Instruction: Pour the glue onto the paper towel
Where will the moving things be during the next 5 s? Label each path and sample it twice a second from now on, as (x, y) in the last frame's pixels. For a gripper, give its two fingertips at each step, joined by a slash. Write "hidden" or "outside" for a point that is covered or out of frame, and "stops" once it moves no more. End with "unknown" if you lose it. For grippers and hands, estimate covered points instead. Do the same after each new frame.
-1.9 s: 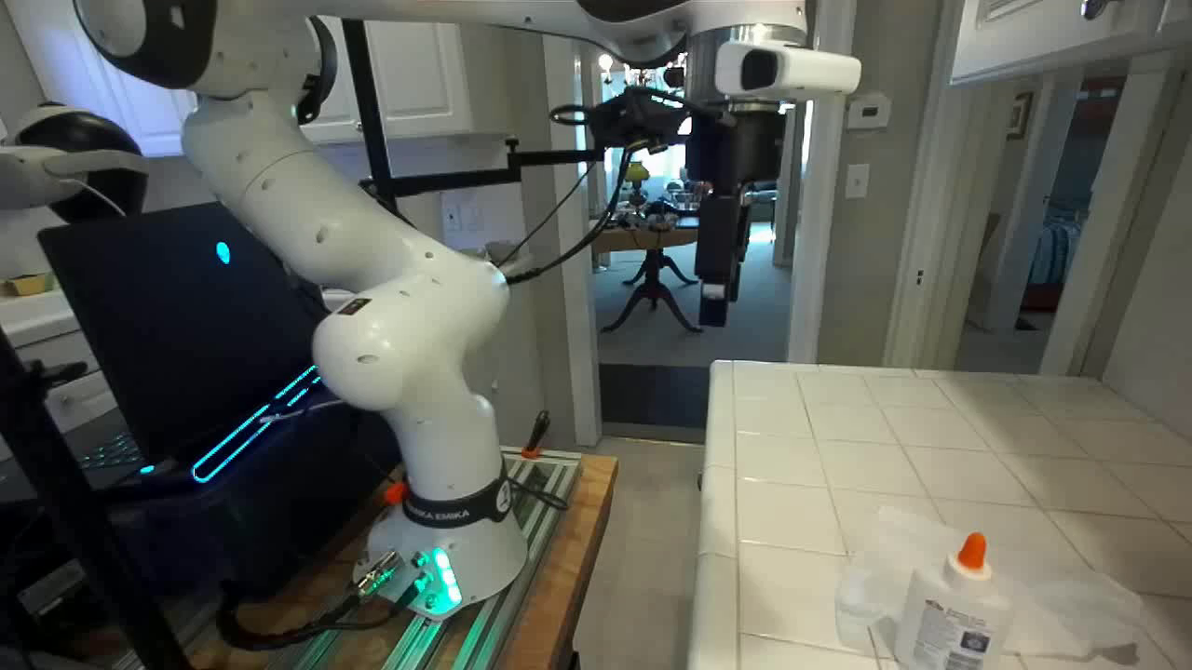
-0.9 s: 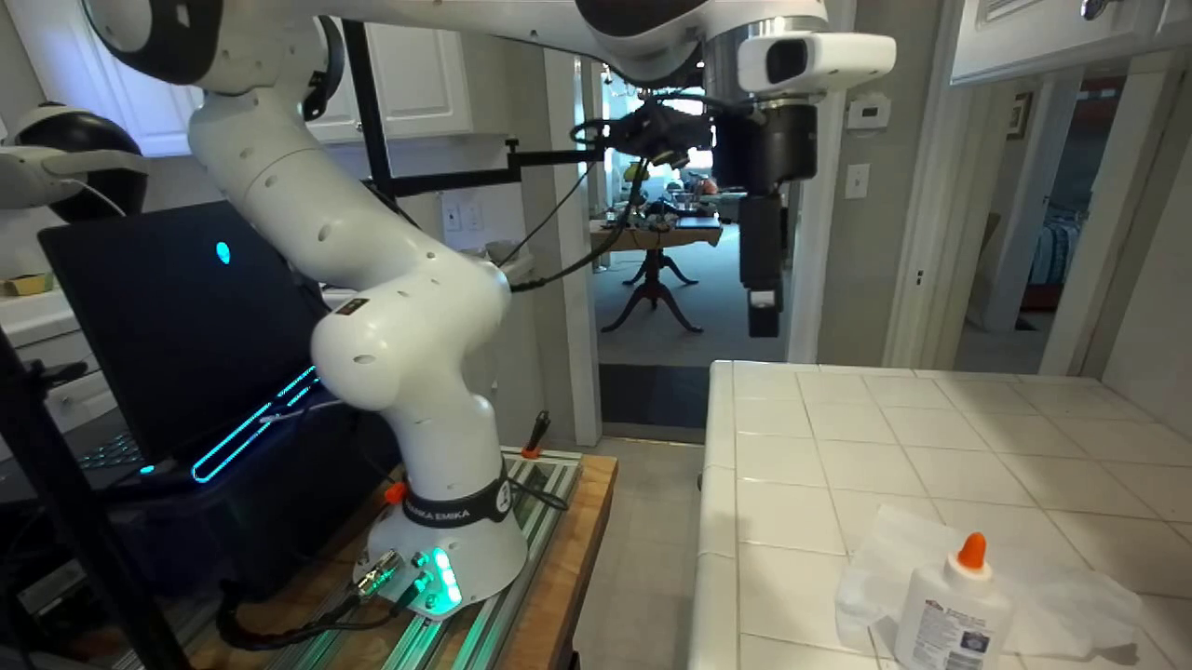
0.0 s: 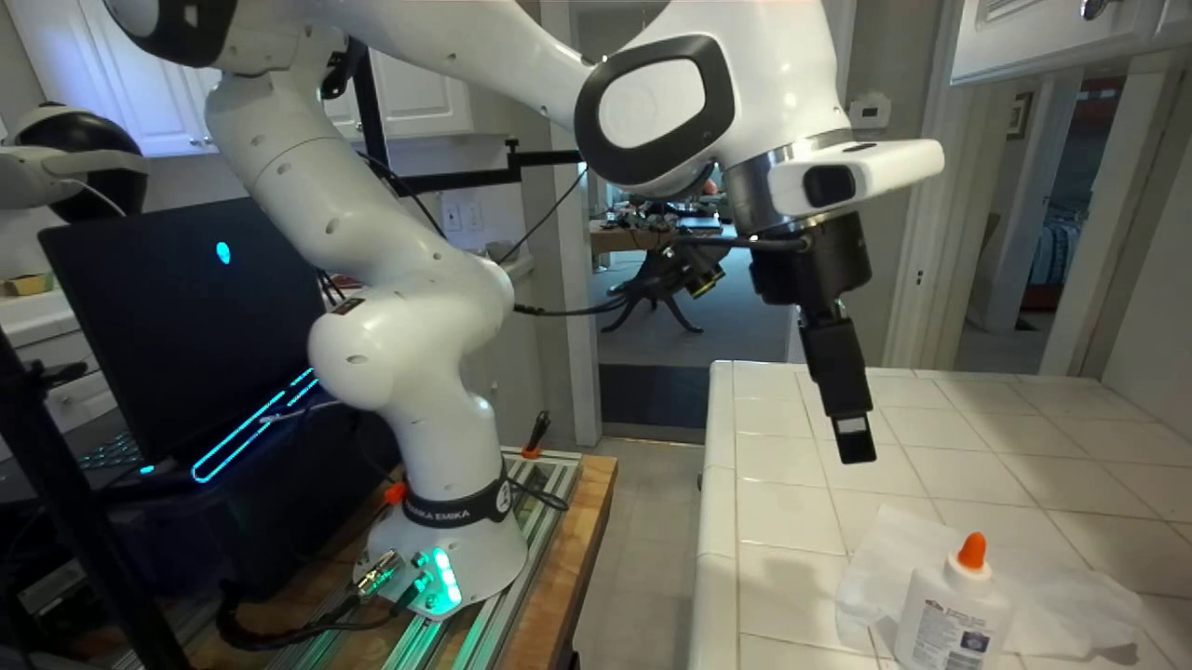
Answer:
gripper: (859, 460)/(845, 415) (914, 502)/(878, 446) (904, 522)/(870, 463) (923, 573)/(887, 507) (948, 601)/(907, 529) (956, 621)/(913, 546) (962, 634)/(918, 557) (963, 640)/(919, 562) (968, 650)/(931, 582) (958, 634)/(944, 608) (962, 633)/(949, 609)

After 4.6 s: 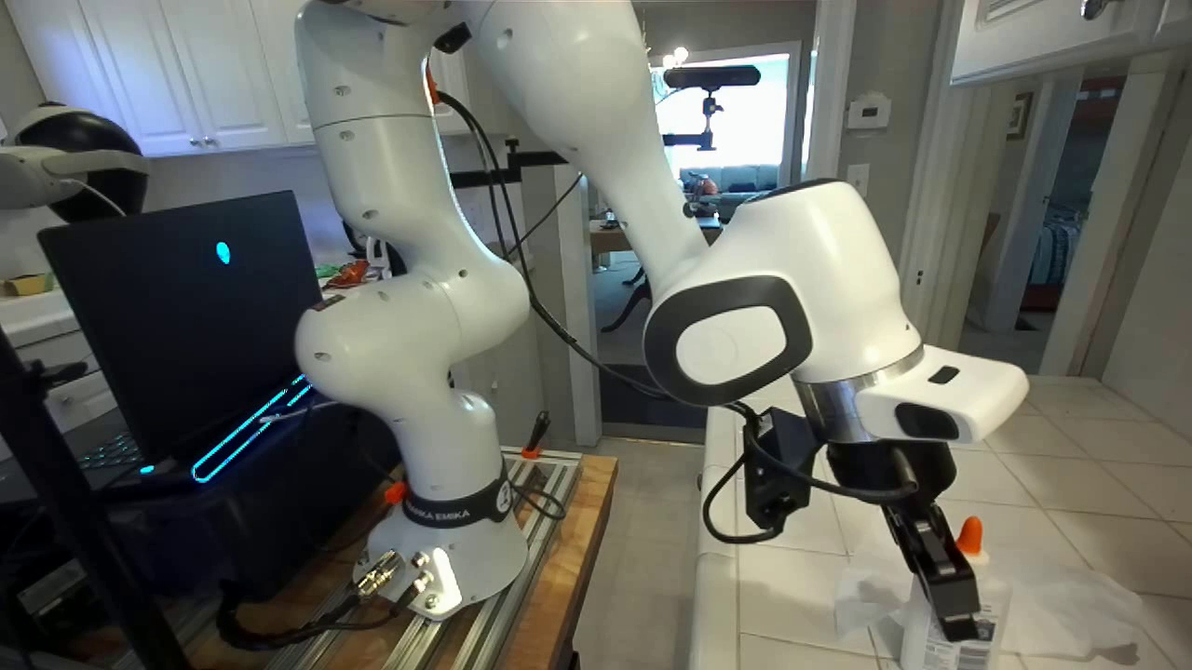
white glue bottle with orange cap: (956, 620) (946, 602) (937, 585) (929, 570) (927, 564) (921, 557) (908, 549) stops
gripper: (958, 634)/(944, 609) (966, 629)/(953, 606) (961, 603)/(942, 584) (942, 576)/(917, 560) (942, 570)/(915, 554) (938, 570)/(911, 554) (913, 567)/(880, 553) (928, 551)/(889, 539) stops

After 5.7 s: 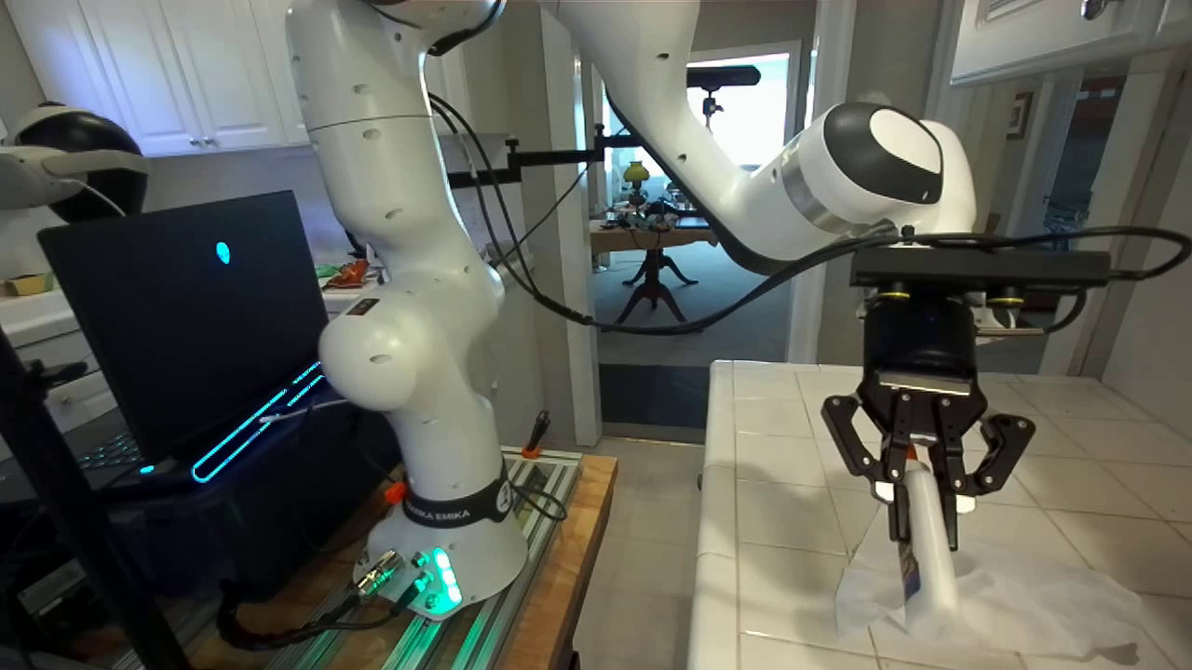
white glue bottle with orange cap: (926, 549) (961, 551) (983, 549) (1009, 546) (1036, 530) (1062, 515) (1062, 497) (1077, 491) stops
gripper: (947, 549)/(906, 542) (976, 541)/(939, 536) (993, 540)/(961, 536) (1016, 536)/(985, 530) (1050, 517)/(1020, 509) (1071, 503)/(1041, 496) (1067, 488)/(1037, 482) (1086, 479)/(1056, 472) stops

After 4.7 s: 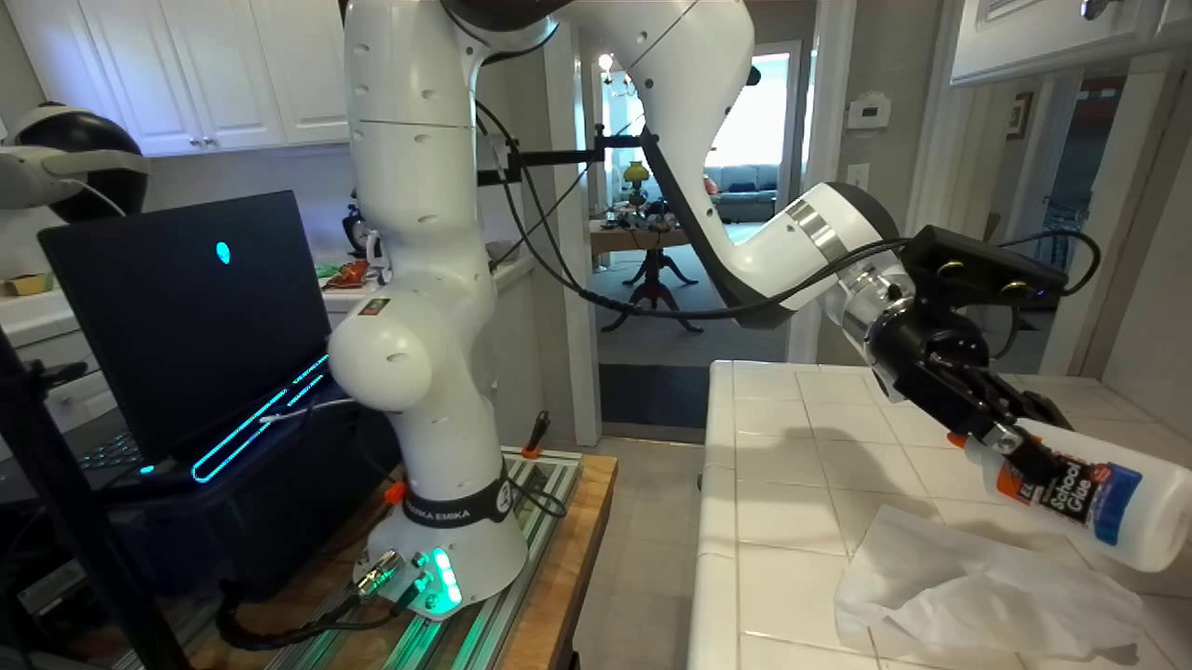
white glue bottle with orange cap: (1078, 491) (1077, 495) (1071, 501) (1051, 522) (1040, 533) (1015, 545) (1013, 536) (999, 528) (983, 515) (963, 531) (941, 551)
gripper: (1086, 480)/(1056, 474) (1084, 481)/(1054, 476) (1078, 487)/(1046, 483) (1057, 513)/(1026, 507) (1047, 529)/(1017, 522) (1017, 542)/(989, 537) (1024, 522)/(997, 520) (1014, 523)/(988, 524) (999, 512)/(972, 513) (988, 527)/(962, 531) (948, 547)/(922, 550)

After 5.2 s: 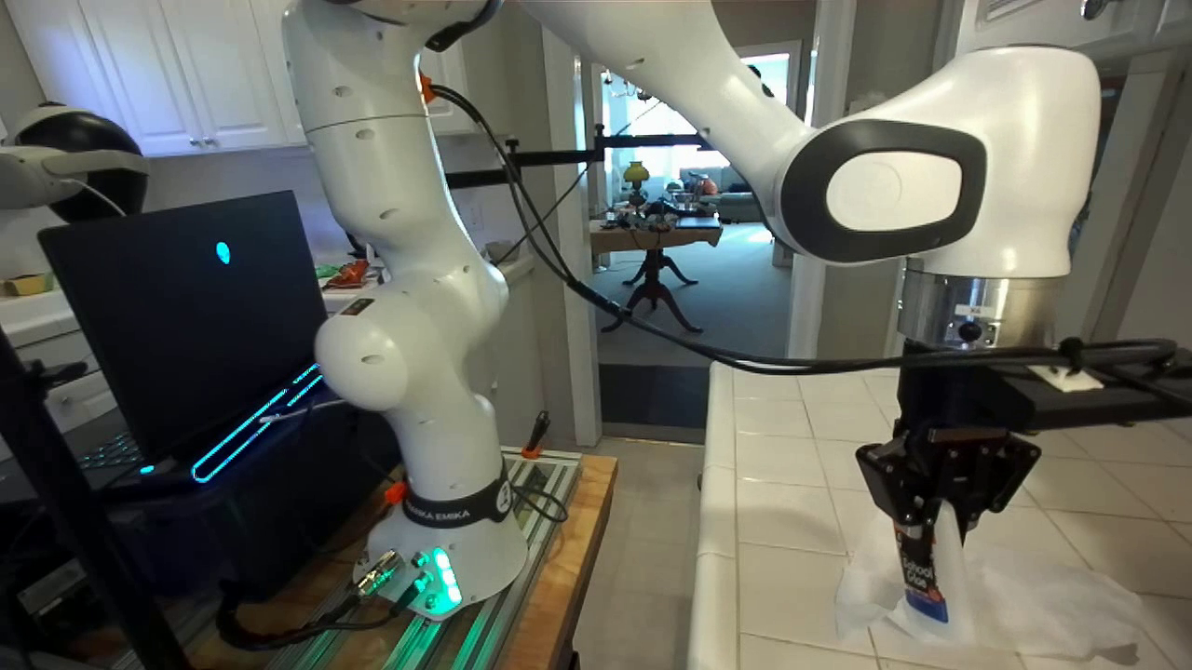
white glue bottle with orange cap: (931, 564) (928, 585) (926, 607) (927, 622) (926, 629) (928, 637) (929, 642) (929, 642) (927, 640) (918, 623) (913, 615)
gripper: (943, 559)/(916, 562) (941, 584)/(911, 587) (937, 598)/(906, 601) (939, 615)/(905, 618) (934, 620)/(902, 623) (931, 633)/(900, 637) (936, 640)/(905, 645) (936, 641)/(905, 646) (933, 635)/(904, 639) (923, 609)/(895, 613) (919, 606)/(891, 610)

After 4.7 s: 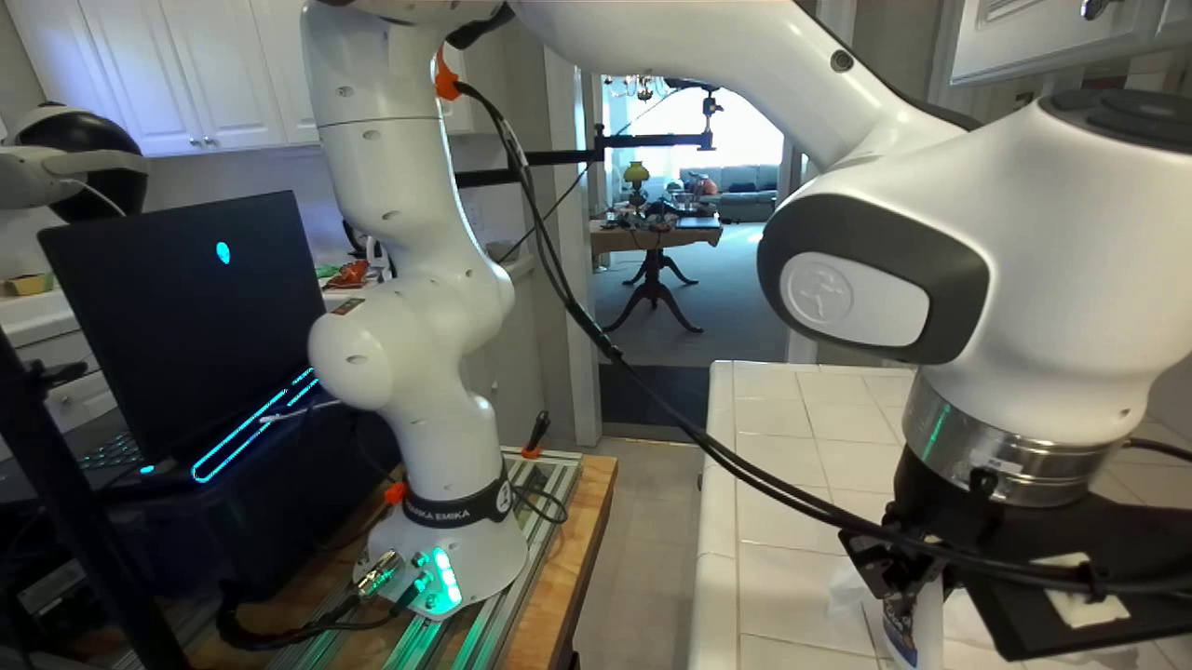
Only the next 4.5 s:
gripper: (920, 606)/(892, 610) (919, 606)/(891, 610) (919, 607)/(890, 612) (936, 604)/(875, 612) (976, 610)/(865, 627) (981, 648)/(864, 653) (986, 639)/(872, 648) (985, 616)/(871, 626) (970, 580)/(863, 598) (904, 490)/(824, 522)

